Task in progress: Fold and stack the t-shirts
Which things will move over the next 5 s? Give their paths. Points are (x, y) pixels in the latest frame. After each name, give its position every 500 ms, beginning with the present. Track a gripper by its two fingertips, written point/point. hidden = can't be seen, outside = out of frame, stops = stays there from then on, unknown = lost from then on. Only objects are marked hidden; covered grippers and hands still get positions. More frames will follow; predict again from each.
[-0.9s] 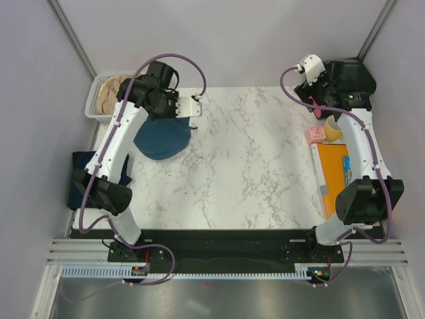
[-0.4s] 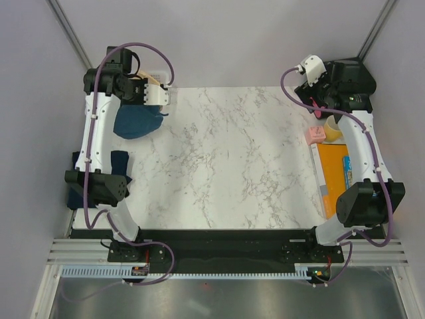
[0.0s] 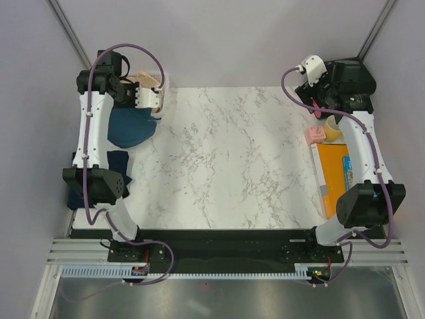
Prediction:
blue t-shirt: (131, 126) (120, 132) (108, 133) (108, 142) (108, 150) (111, 161) (112, 170) (109, 171) stops
robot's left gripper: (126, 101)/(125, 103) (113, 114)/(113, 115) (99, 106)/(99, 108) (101, 111)/(101, 113) (100, 146)/(100, 147) (104, 181)/(104, 182) (106, 191)/(106, 194) (104, 185)/(101, 206) (98, 162)/(101, 185) (105, 88)/(127, 100) (129, 91)/(152, 98)
robot's right gripper: (307, 100)/(325, 85) (307, 96)/(325, 82) (304, 94)/(322, 80) (303, 93)/(322, 79) (303, 94)/(322, 79) (302, 95)/(321, 80) (299, 96)/(317, 81) (300, 97)/(318, 82) (298, 98)/(317, 81) (289, 107)/(308, 93) (290, 108)/(310, 95)

